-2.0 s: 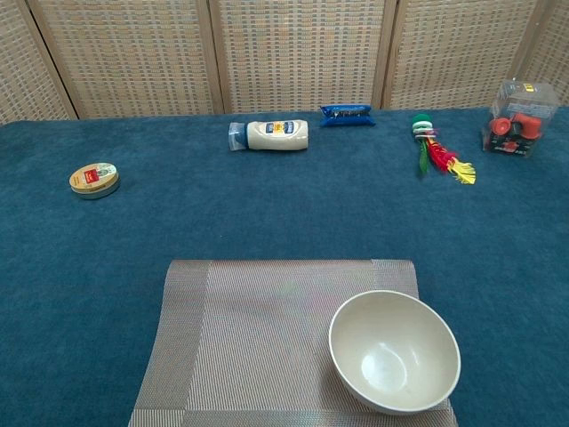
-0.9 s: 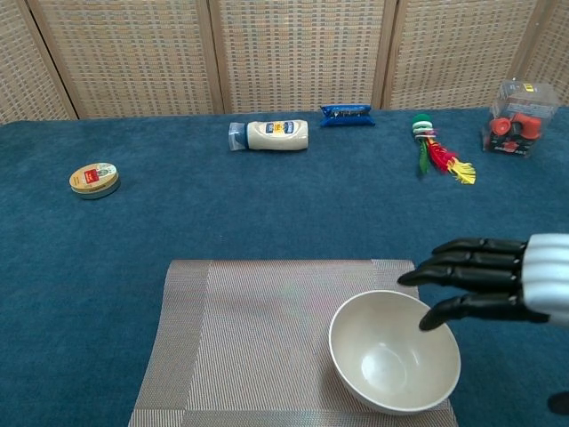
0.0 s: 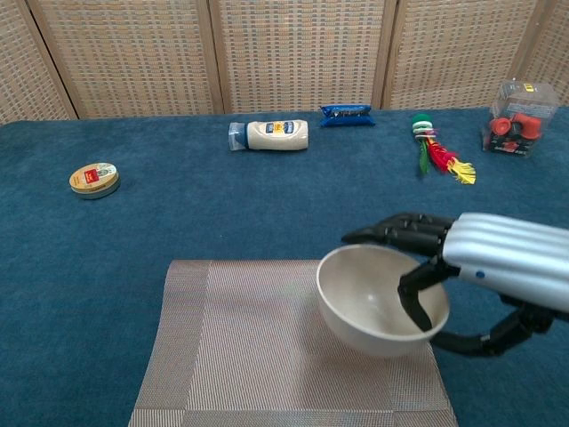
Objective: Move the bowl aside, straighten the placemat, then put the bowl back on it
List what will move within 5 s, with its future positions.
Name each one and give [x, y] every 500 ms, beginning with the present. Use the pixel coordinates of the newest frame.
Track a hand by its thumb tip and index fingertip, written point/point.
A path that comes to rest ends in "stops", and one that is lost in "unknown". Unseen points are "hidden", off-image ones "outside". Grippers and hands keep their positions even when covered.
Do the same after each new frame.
white bowl: [382, 301] [462, 141] [522, 165] [523, 186] stops
gray woven placemat: [292, 350] [292, 350] [292, 350] [292, 350] [292, 350] [292, 350] [292, 350] [292, 350] [292, 350] [299, 347] [307, 342]
left robot hand: outside outside outside outside [0, 316]/[17, 255] [14, 383]/[67, 325] [74, 420]/[141, 379] [104, 425]/[171, 412] [125, 425]/[188, 410] [142, 425]/[203, 405] [149, 425]/[208, 398]
right robot hand: [433, 339]/[427, 327] [486, 177]/[485, 157] [537, 192]/[535, 174] [567, 173]/[567, 129] outside outside outside outside outside outside outside

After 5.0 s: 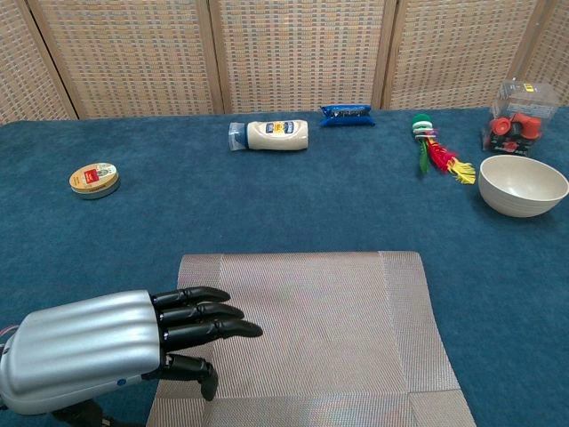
gray woven placemat: [307, 342] [309, 341] [314, 340] [314, 340] [315, 338] [312, 304] [288, 226] [218, 195] [222, 183] [229, 212] [229, 212]
left robot hand: [149, 425]/[208, 398] [162, 425]/[218, 394] [171, 418]/[218, 390] [183, 401]/[203, 396] [204, 343]/[214, 342] [209, 220]/[216, 203] [146, 125]/[141, 100] [77, 117]/[69, 92] [102, 119]/[93, 87] [105, 135]/[84, 67] [63, 117]/[44, 38]

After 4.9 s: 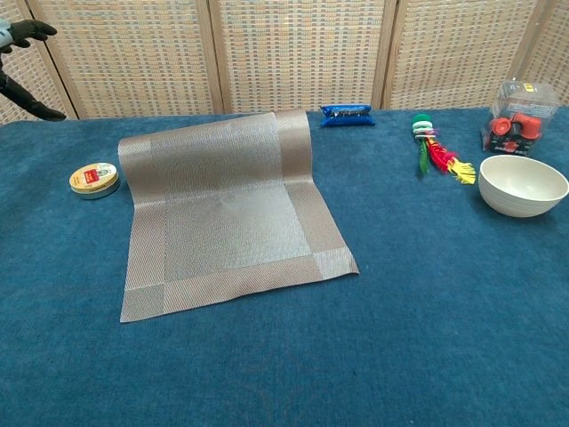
gray woven placemat: [229, 212] [229, 212] [229, 212] [229, 212] [229, 212] [229, 211] [227, 218] [263, 262] [378, 312] [413, 298] [398, 276]
right robot hand: outside outside [458, 263]/[395, 195] [380, 275]/[326, 220] [360, 282]/[309, 229] [341, 267]/[301, 221] [330, 257]/[312, 240] [395, 285]/[387, 285] [567, 318]/[560, 323] [547, 233]/[531, 223] [471, 167]/[440, 161]

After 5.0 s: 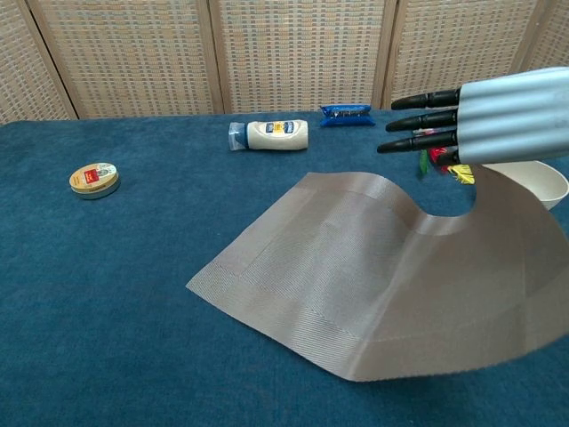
gray woven placemat: [398, 276] [406, 277] [411, 278] [411, 278] [411, 278] [411, 278] [412, 278] [415, 277] stops
left robot hand: outside outside outside outside [110, 262]/[166, 204] [177, 282]/[232, 238] [205, 296]/[259, 254] [224, 291]/[274, 254] [233, 284]/[275, 260] [237, 289]/[262, 280] [241, 288]/[250, 290]
right robot hand: [471, 167]/[440, 161] [532, 138]/[507, 117] [567, 120]/[548, 91] outside outside outside outside outside outside outside outside

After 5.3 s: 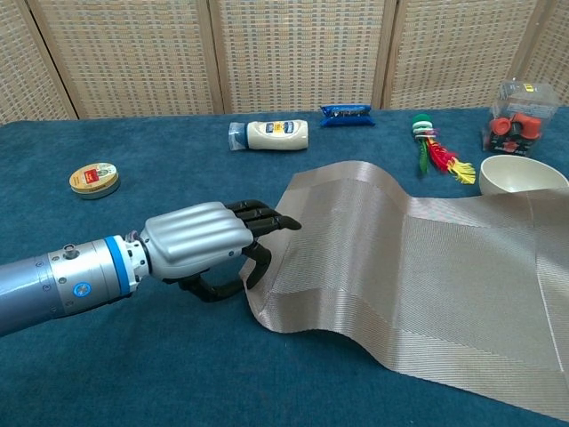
gray woven placemat: [419, 276] [375, 280] [317, 296] [299, 313] [294, 320] [272, 327] [252, 331] [246, 332] stops
left robot hand: [244, 283]/[249, 286] [183, 261]/[193, 261] [108, 295]/[121, 295] [87, 347]/[96, 352] [79, 368]/[86, 376] [49, 381]/[56, 390] [25, 381]/[33, 389] [4, 343]/[73, 283] outside outside outside
right robot hand: outside outside outside outside outside outside outside outside outside [567, 218]/[538, 178] [542, 213]/[531, 186]

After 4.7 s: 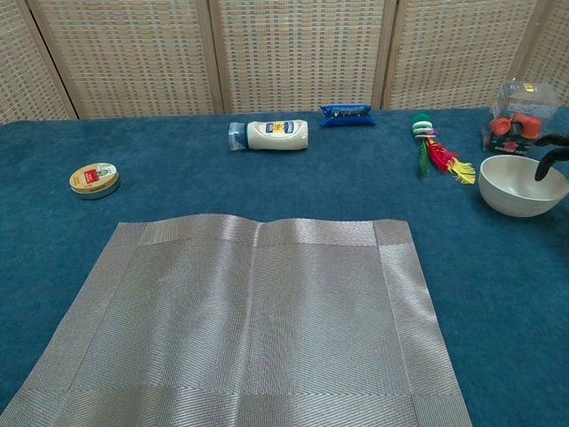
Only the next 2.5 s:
white bowl: [523, 186] [520, 179] [439, 164] [341, 225] [273, 286] [250, 302]
right robot hand: [567, 218]/[538, 178] [525, 209]/[527, 191] [457, 203]/[460, 182] [375, 263]/[375, 246] [316, 318]/[312, 306] [293, 332]/[289, 321]

